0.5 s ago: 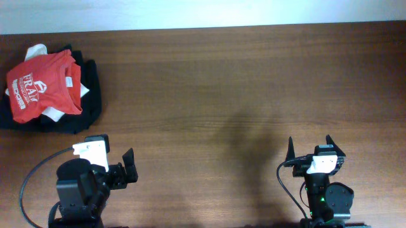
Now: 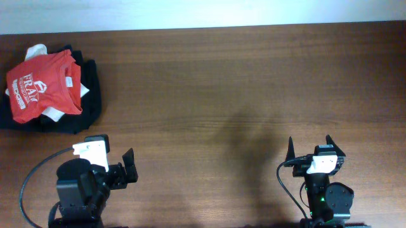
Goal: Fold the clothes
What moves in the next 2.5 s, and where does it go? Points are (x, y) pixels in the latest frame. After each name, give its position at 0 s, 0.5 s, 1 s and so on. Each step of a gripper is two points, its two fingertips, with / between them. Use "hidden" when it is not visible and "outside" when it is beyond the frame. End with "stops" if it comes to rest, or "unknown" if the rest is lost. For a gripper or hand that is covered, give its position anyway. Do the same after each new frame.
robot's left gripper: (95, 156)/(131, 152) (97, 152)/(132, 149) (104, 146)/(138, 146) stops

